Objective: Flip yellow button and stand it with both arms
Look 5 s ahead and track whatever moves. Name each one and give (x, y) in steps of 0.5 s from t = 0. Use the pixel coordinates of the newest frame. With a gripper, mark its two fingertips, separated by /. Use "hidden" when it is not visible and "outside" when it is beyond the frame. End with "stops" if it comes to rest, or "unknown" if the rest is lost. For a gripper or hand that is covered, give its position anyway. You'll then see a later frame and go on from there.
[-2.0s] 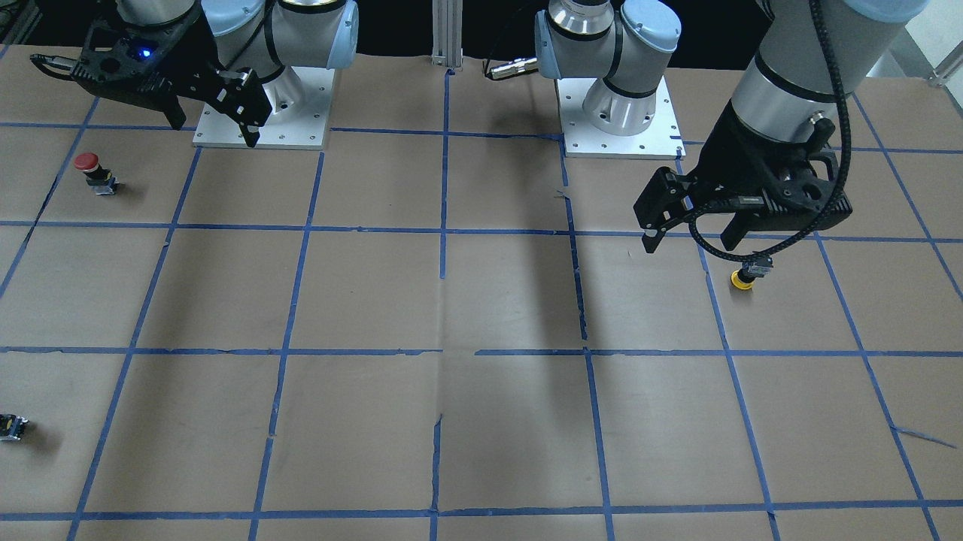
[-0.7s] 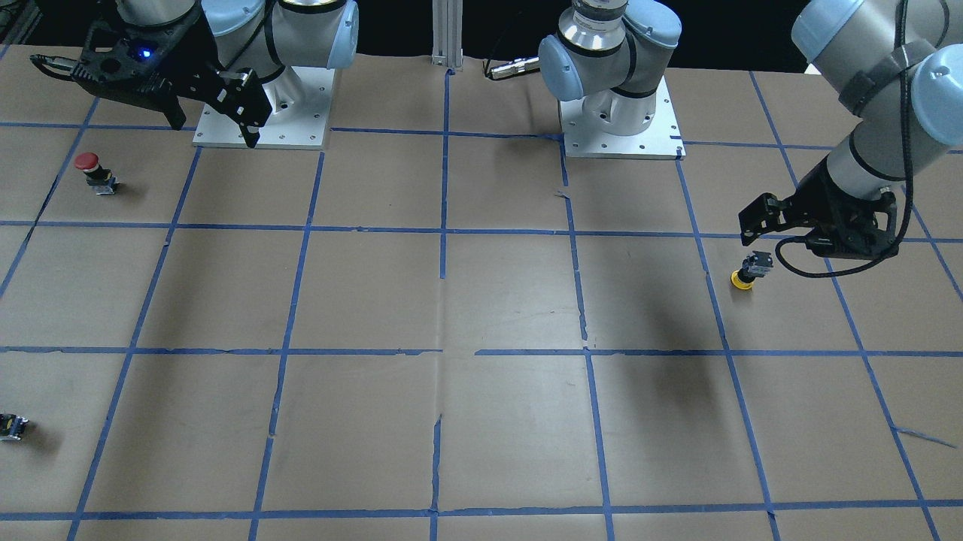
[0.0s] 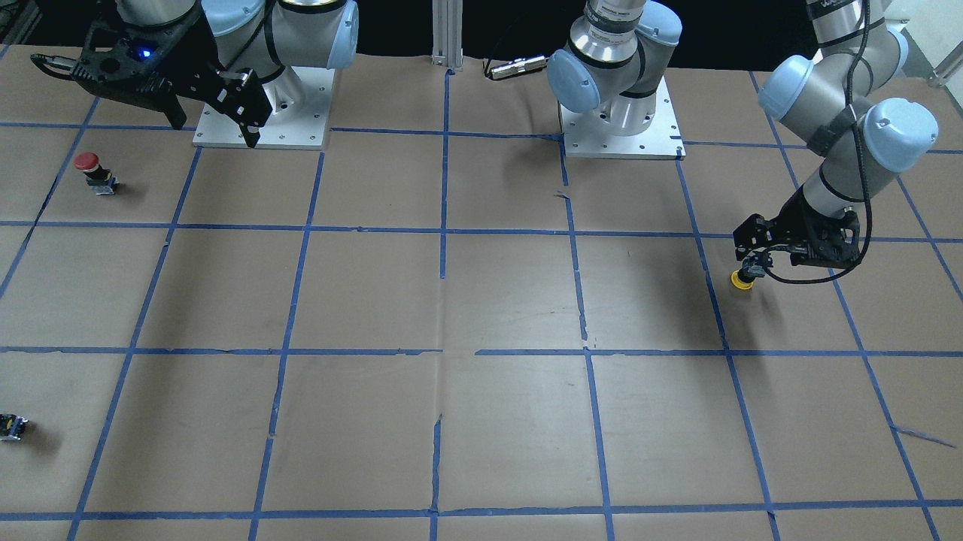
yellow push button: (749, 272) (749, 272) (749, 272) (749, 272) (732, 265) (704, 253) (617, 198) (526, 139) (469, 98) (461, 79) (452, 61)
robot's left gripper: (790, 261)/(740, 257) (787, 271)/(739, 265) (784, 270)/(740, 268) (768, 271)/(746, 270) (759, 269)/(739, 268) (720, 251)/(702, 246) (606, 219)/(591, 203) (533, 168)/(525, 142) (467, 100)/(467, 67) (461, 79)/(463, 48) (460, 76)/(462, 48)
robot's right gripper: (252, 145)/(185, 128) (252, 145)/(185, 128) (252, 145)/(185, 128) (252, 145)/(185, 128) (251, 145)/(184, 128) (253, 148)/(186, 132) (267, 161)/(214, 142) (289, 176)/(268, 142) (317, 170)/(323, 122) (345, 141)/(354, 87) (387, 107)/(387, 56)

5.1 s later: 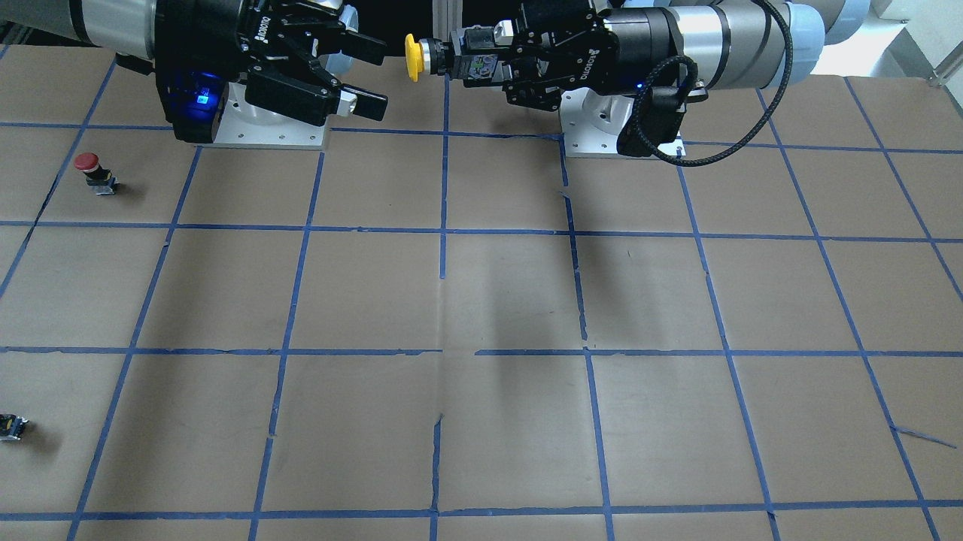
yellow push button: (451, 59) (451, 57) (450, 54) (449, 51) (415, 63) (321, 107) (226, 150) (122, 182) (57, 210) (48, 234) (40, 257)
robot's left gripper: (459, 76)/(462, 48) (458, 77)/(460, 49) (457, 76)/(460, 47) (457, 76)/(459, 47) (467, 90)/(474, 27) (473, 104)/(474, 40) (501, 192)/(465, 144) (540, 225)/(483, 210) (687, 185)/(622, 191) (726, 183)/(659, 197) (706, 200)/(639, 208)
robot's right gripper: (388, 105)/(389, 54) (422, 91)/(416, 41) (427, 89)/(421, 48) (432, 72)/(429, 50) (425, 74)/(422, 53) (326, 128)/(326, 110) (235, 160)/(222, 153) (109, 171)/(86, 175) (58, 206)/(29, 220) (29, 246)/(3, 264) (36, 256)/(15, 277)

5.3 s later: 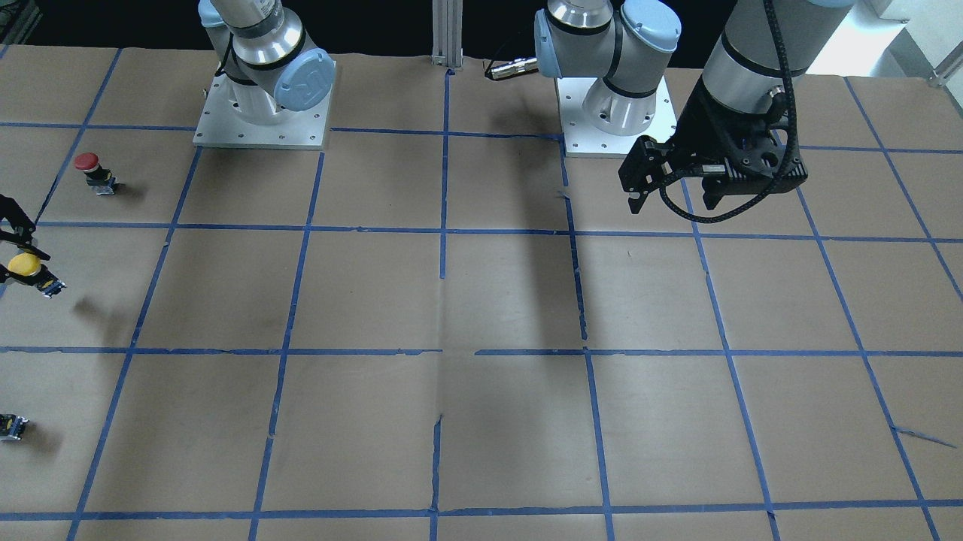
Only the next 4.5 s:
yellow push button: (35, 274) (49, 272) (63, 270) stops
robot's left gripper: (703, 206)/(635, 210) (703, 210)/(635, 212) (710, 209)/(641, 210) (720, 200)/(649, 202) (720, 186)/(648, 187) (709, 194)/(639, 196) (723, 204)/(650, 206) (725, 198)/(651, 201) stops
robot's right gripper: (45, 260)/(30, 282) (57, 252)/(48, 274) (65, 254)/(57, 276) (66, 251)/(53, 284) (60, 240)/(30, 290) (39, 225)/outside (67, 199)/outside (158, 179)/(87, 178) (262, 152)/(192, 142) (266, 146)/(197, 136)

